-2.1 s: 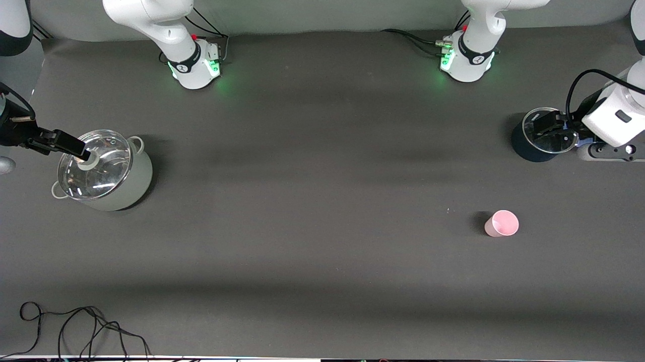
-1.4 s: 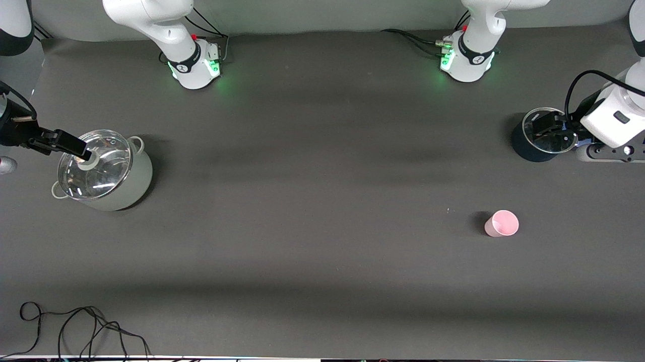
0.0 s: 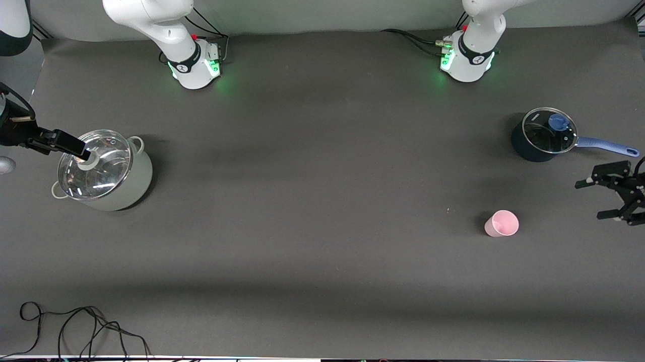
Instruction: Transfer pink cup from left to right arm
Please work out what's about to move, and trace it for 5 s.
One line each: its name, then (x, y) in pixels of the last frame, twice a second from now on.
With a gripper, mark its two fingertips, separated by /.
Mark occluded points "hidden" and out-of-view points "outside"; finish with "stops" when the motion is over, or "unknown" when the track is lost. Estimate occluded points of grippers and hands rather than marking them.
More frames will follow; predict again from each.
pink cup: (502, 223) (502, 223) (502, 223) (502, 223) (502, 223) (502, 223) (501, 225) (501, 230) (501, 237) (501, 244) (468, 244)
robot's left gripper: (576, 187)/(597, 215) (559, 204)/(570, 234) (536, 209)/(546, 238) (521, 209)/(533, 235) (512, 211)/(525, 236) (500, 218)/(513, 243) (491, 219)/(503, 245) (487, 221)/(497, 244) (486, 224)/(495, 242) (491, 234)/(500, 253) (455, 245)/(467, 265)

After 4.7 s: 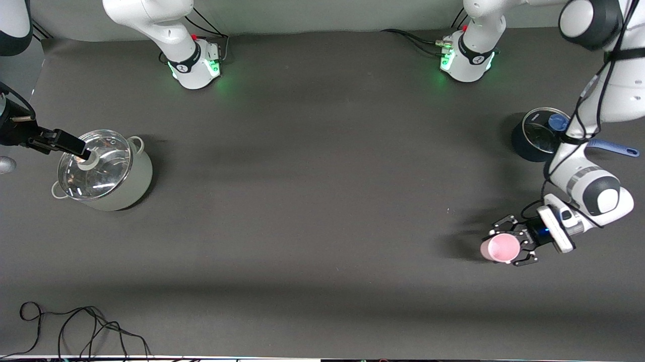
pink cup: (501, 247) (446, 241) (393, 216) (340, 187) (316, 162) (311, 154) (309, 153) (306, 150) (302, 148) (286, 158) (245, 172)
robot's left gripper: (483, 242)/(494, 262) (429, 237)/(441, 259) (365, 212)/(377, 234) (324, 182)/(336, 205) (304, 157)/(315, 180) (299, 152)/(311, 175) (298, 150)/(310, 173) (296, 148)/(308, 171) (293, 144)/(304, 167) (298, 143)/(316, 177) (318, 164)/(339, 194)
robot's right gripper: (52, 151)/(87, 156) (52, 151)/(87, 156) (66, 148)/(95, 158) (117, 133)/(138, 153) (201, 137)/(220, 165) (251, 130)/(272, 156) (276, 125)/(301, 149) (285, 133)/(300, 148) (291, 141)/(293, 143) (278, 151)/(279, 152) (231, 168)/(233, 169)

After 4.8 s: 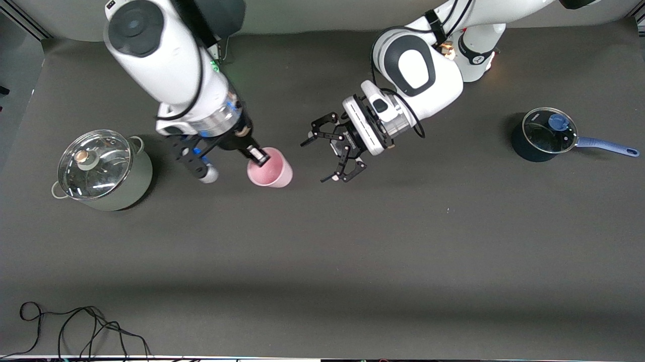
pink cup: (270, 168) (216, 177) (162, 187) (149, 195) (165, 197) (179, 195) stops
robot's left gripper: (302, 148)/(321, 181) (343, 188)/(365, 215) (381, 210)/(403, 235) (380, 211)/(401, 236) (370, 205)/(387, 229) (386, 194)/(400, 218) (458, 175)/(477, 194) (538, 166)/(567, 181) (580, 157)/(618, 161) (575, 141)/(620, 142) (577, 140)/(619, 138)
robot's right gripper: (259, 162)/(260, 163) (178, 176)/(180, 177) (123, 180)/(125, 181) (135, 196)/(136, 197) (166, 196)/(167, 196) (165, 198)/(172, 199) (144, 192)/(169, 195) (91, 160)/(124, 162) (43, 138)/(79, 142) (48, 140)/(84, 144) (48, 137)/(84, 142)

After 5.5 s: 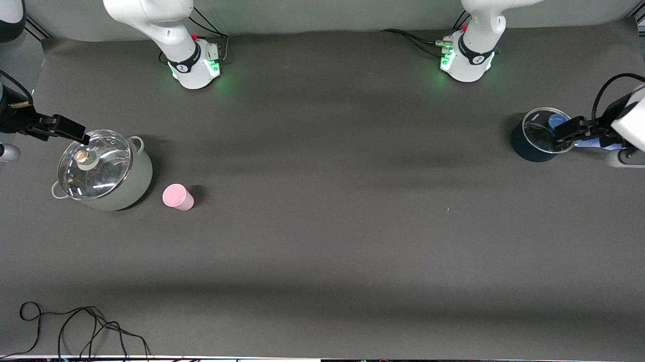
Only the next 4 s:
robot's left gripper: (557, 142)/(600, 143) (541, 145)/(584, 148) (542, 150)/(584, 152) stops
robot's right gripper: (50, 137)/(87, 141) (55, 146)/(93, 149) (55, 157)/(93, 160) (57, 158)/(94, 160) (67, 153)/(102, 155) stops

